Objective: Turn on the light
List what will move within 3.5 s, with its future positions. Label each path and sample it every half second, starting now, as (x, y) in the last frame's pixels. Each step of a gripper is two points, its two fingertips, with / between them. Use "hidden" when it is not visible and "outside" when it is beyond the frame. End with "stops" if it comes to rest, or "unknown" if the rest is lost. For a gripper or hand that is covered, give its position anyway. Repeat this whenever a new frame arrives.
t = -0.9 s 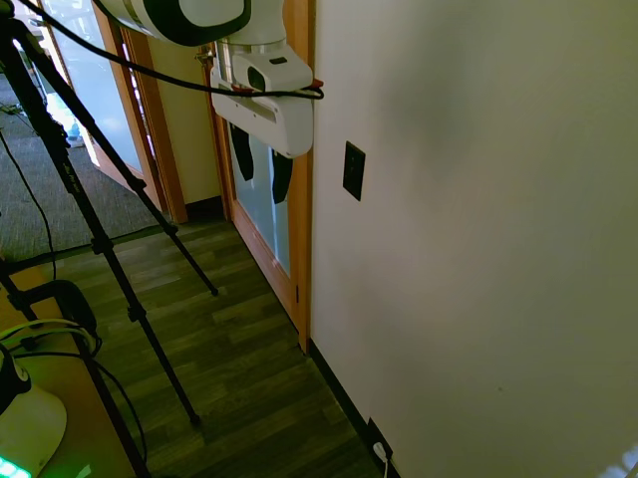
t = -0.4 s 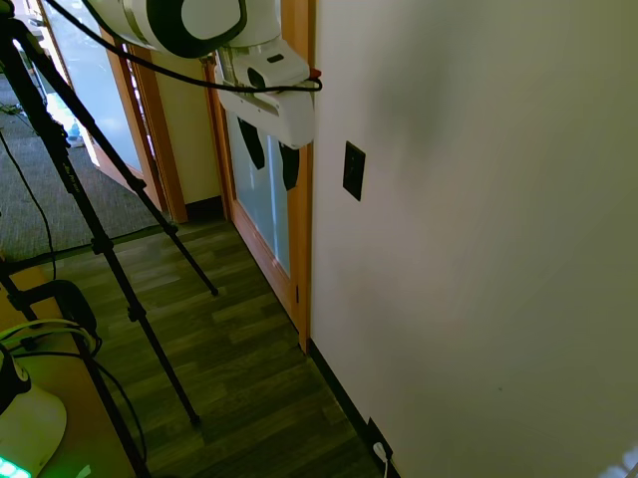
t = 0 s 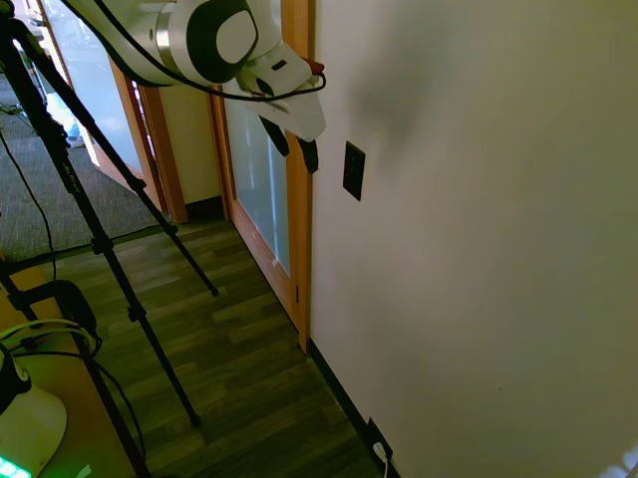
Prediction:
robot gripper: (285, 155)/(312, 173) (314, 164)/(337, 183) (317, 167)/(340, 186) (327, 172)/(347, 190) (335, 181)/(349, 195) (342, 187)/(349, 194) (346, 183)/(349, 186) (347, 171)/(350, 174)

